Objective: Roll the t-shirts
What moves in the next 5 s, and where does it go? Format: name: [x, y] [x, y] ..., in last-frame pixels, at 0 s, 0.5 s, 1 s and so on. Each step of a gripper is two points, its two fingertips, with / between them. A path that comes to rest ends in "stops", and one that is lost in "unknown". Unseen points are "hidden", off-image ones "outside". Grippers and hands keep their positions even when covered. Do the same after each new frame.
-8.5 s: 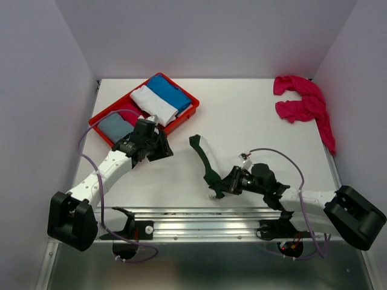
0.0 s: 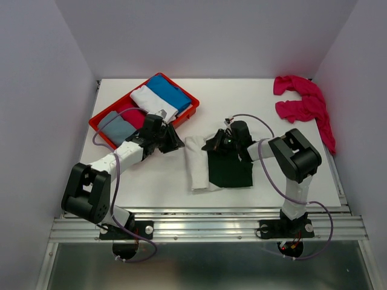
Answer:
robot's left gripper: [178, 147]/[184, 145] [166, 130]/[172, 127] [141, 135]/[148, 131] [140, 141]/[147, 138] [143, 148]/[151, 144] [166, 164]/[178, 159] [180, 169]/[191, 162] [187, 163]/[195, 158] [190, 161]/[190, 161] [188, 163]/[188, 162] [186, 162]/[188, 161]
robot's right gripper: [202, 149]/[202, 149] [205, 138]/[215, 139] [189, 164]/[204, 158] [188, 179]/[201, 170] [197, 175]/[199, 174] [200, 181]/[202, 180] [200, 185]/[202, 184] [200, 186]/[202, 185] [195, 187]/[209, 178] [193, 194]/[206, 182] [201, 187]/[204, 185]

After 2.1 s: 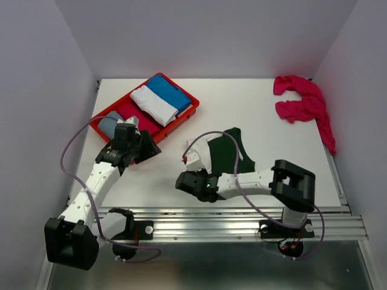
green and white t-shirt: [220, 163] [220, 163] [219, 164] [219, 165] [218, 166] [218, 166] [217, 167] [217, 168] [216, 169] stops
robot's left gripper: [150, 155]/[160, 150] [176, 167]/[187, 162] [183, 166]/[194, 160] [192, 161]/[192, 161] [189, 162]/[189, 162] [188, 163]/[188, 162] [183, 160]/[191, 156] [183, 151]/[190, 148] [184, 157]/[197, 152] [179, 159]/[195, 152] [180, 161]/[196, 155]
robot's right gripper: [200, 178]/[202, 177] [199, 183]/[201, 182] [200, 186]/[202, 185] [201, 187]/[204, 185] [188, 185]/[203, 175] [198, 191]/[206, 185] [205, 185]/[208, 183] [204, 185]/[207, 184] [207, 188]/[209, 188] [204, 183]/[207, 183] [199, 186]/[207, 182]

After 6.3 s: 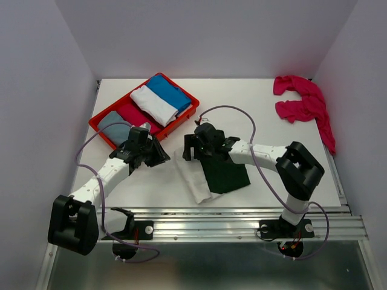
green and white t-shirt: [211, 169] [210, 168] [208, 168] [207, 168] [206, 168] [204, 167] stops
robot's left gripper: [165, 160]/[169, 158] [164, 163]/[169, 161] [169, 168]/[169, 168] [172, 166]/[172, 166] [172, 166]/[172, 166] [170, 166]/[170, 166] [166, 160]/[166, 160] [170, 156]/[170, 156] [172, 154]/[172, 154] stops
robot's right gripper: [184, 156]/[199, 154] [186, 156]/[189, 156] [183, 156]/[184, 156] [176, 157]/[179, 157] [176, 159]/[176, 159] [171, 159]/[171, 159] [171, 164]/[171, 164] [171, 163]/[171, 164] [174, 160]/[184, 162] [183, 167]/[183, 167] [187, 168]/[188, 168]

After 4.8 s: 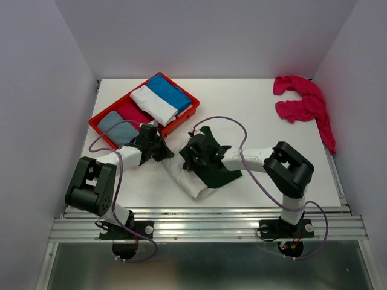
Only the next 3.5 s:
robot's left gripper: [173, 154]/[173, 154] [173, 155]/[173, 155] [173, 155]/[173, 155] [173, 155]/[173, 155] [165, 153]/[177, 148] [161, 158]/[173, 153] [144, 134]/[155, 127] [133, 138]/[145, 130]
robot's right gripper: [185, 167]/[185, 167] [187, 174]/[198, 170] [185, 195]/[196, 183] [193, 187]/[195, 185] [194, 188]/[197, 186] [190, 194]/[202, 183] [175, 183]/[188, 171] [179, 183]/[189, 173]

